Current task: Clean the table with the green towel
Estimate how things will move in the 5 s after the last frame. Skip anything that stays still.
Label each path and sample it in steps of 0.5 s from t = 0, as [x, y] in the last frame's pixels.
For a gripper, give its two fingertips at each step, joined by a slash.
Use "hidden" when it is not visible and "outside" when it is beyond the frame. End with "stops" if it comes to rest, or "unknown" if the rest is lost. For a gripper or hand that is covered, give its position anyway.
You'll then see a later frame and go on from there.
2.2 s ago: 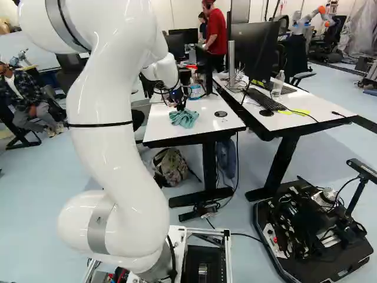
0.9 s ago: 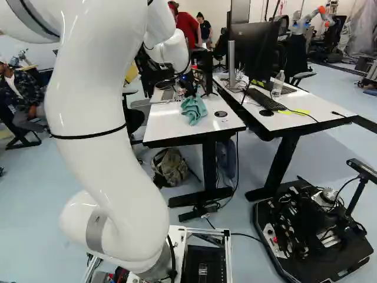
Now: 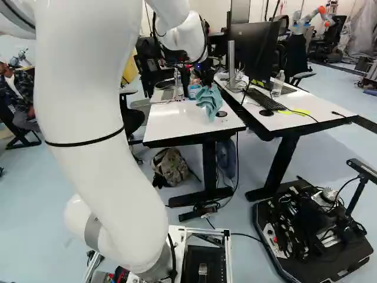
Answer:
green towel: [210, 101] [219, 102] [223, 103] [223, 107] [222, 111] [221, 115] [221, 118] [221, 119] [221, 119] [223, 119] [227, 120]
robot's right gripper: [211, 92]/[211, 92] [220, 93]/[221, 93] [225, 93]/[226, 93] [225, 98]/[226, 98] [224, 104]/[225, 104] [224, 110]/[225, 110] [223, 116]/[224, 116] [223, 120]/[224, 120] [223, 121]/[224, 121] [224, 122]/[225, 122] [231, 124]/[232, 124]

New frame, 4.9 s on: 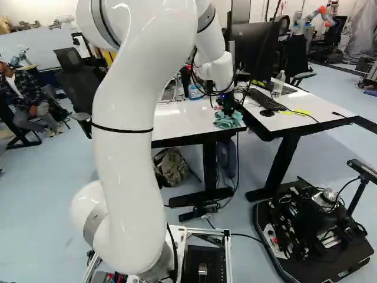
green towel: [228, 120] [226, 121] [223, 121] [221, 122] [218, 123] [213, 122] [208, 122] [203, 121] [198, 121] [193, 121] [185, 120]
robot's right gripper: [230, 123]/[231, 123] [226, 125]/[227, 125] [217, 123]/[218, 124] [216, 126]/[217, 127] [222, 125]/[223, 125] [217, 122]/[218, 123] [209, 120]/[209, 120] [199, 115]/[200, 115] [191, 115]/[192, 115] [190, 115]/[191, 115] [182, 113]/[183, 113]

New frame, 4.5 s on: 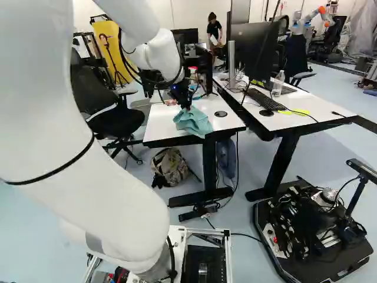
green towel: [193, 121] [185, 120] [177, 118] [169, 117] [162, 117] [161, 119] [160, 122] stops
robot's right gripper: [190, 115]/[191, 115] [182, 113]/[183, 113] [174, 112]/[174, 112] [165, 111]/[166, 111] [157, 111]/[158, 111] [152, 111]/[163, 110] [145, 110]/[168, 107] [145, 110]/[169, 107] [147, 111]/[170, 109] [150, 113]/[173, 111] [154, 116]/[177, 114]

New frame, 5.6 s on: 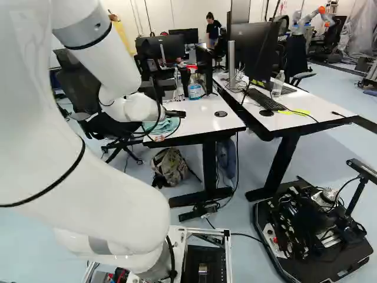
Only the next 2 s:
robot's right gripper: [159, 121]/[183, 120] [161, 125]/[186, 124] [162, 128]/[188, 127] stops

